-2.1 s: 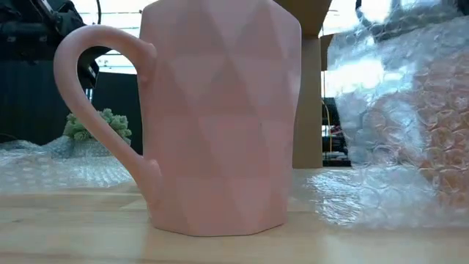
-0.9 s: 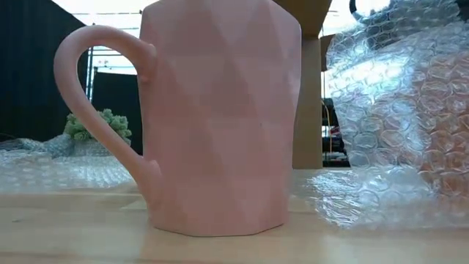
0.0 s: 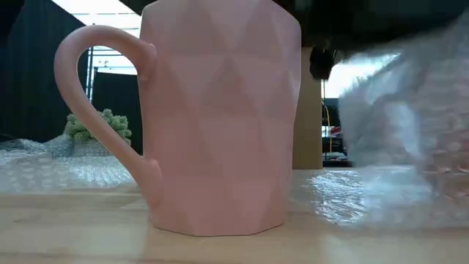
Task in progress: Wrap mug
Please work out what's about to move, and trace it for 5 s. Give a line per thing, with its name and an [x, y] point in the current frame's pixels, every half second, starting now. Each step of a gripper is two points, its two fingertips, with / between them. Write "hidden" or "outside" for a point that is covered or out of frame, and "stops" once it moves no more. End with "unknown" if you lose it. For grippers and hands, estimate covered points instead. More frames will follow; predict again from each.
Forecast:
bubble wrap sheet: [410, 136] [409, 135] [406, 136] [405, 139] [409, 141] [415, 145] [417, 146] stops
salmon-colored mug: [446, 131] [446, 131] [446, 131] [447, 129] [451, 128] [453, 128] [455, 128] stops
left gripper: [458, 26]/[436, 33] [454, 21]/[438, 32] [455, 24]/[440, 34] [462, 33]/[448, 39] [462, 34]/[450, 40] [463, 41]/[453, 45] [463, 45]/[454, 49] [465, 48]/[454, 53] [466, 44]/[457, 50] stops

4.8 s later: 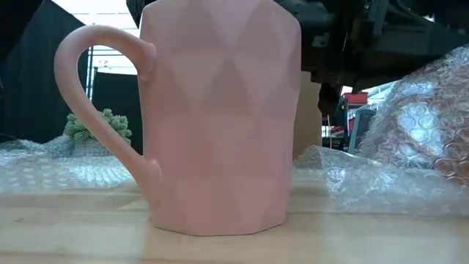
bubble wrap sheet: [415, 148] [419, 150] [419, 150] [419, 149] [420, 148] [421, 149] [422, 152] stops
salmon-colored mug: [456, 128] [459, 128] [459, 128] [460, 128] [461, 128] [463, 128] [464, 129] stops

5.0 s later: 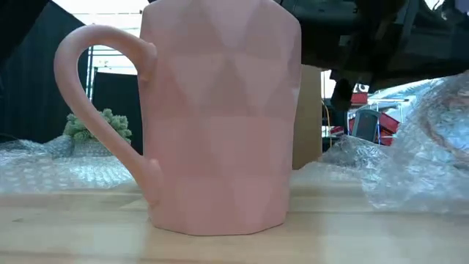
bubble wrap sheet: [424, 154] [418, 152] [412, 150] [412, 150] [416, 150] [429, 147] [427, 149] [425, 152] stops

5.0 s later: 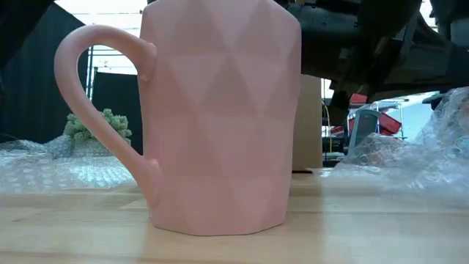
bubble wrap sheet: [425, 155] [425, 155] [425, 155] [424, 155] [424, 155] [410, 143] [407, 127] [419, 119] [424, 134] [419, 117] [418, 126]
right gripper: outside outside [412, 141]/[424, 138] [397, 149]/[413, 148] [377, 160]/[399, 160] [380, 114]/[385, 114] [410, 57]/[416, 57] outside outside outside outside

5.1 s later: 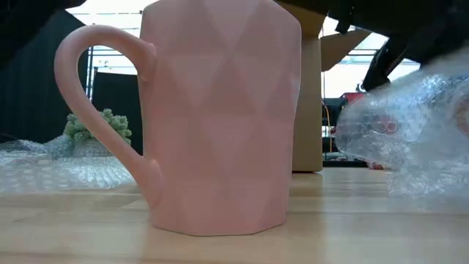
bubble wrap sheet: [418, 128] [418, 129] [418, 129] [420, 129] [432, 127] [435, 125] [439, 126] [436, 128] stops

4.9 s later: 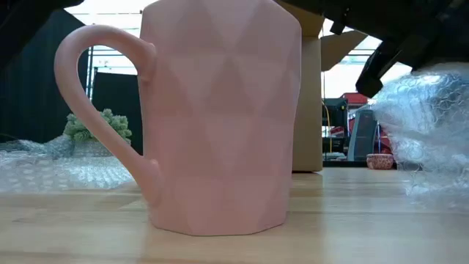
bubble wrap sheet: [437, 131] [437, 130] [438, 129] [440, 129] [440, 133] [440, 133] [443, 136] [446, 139] [447, 140] [449, 141] [449, 136]

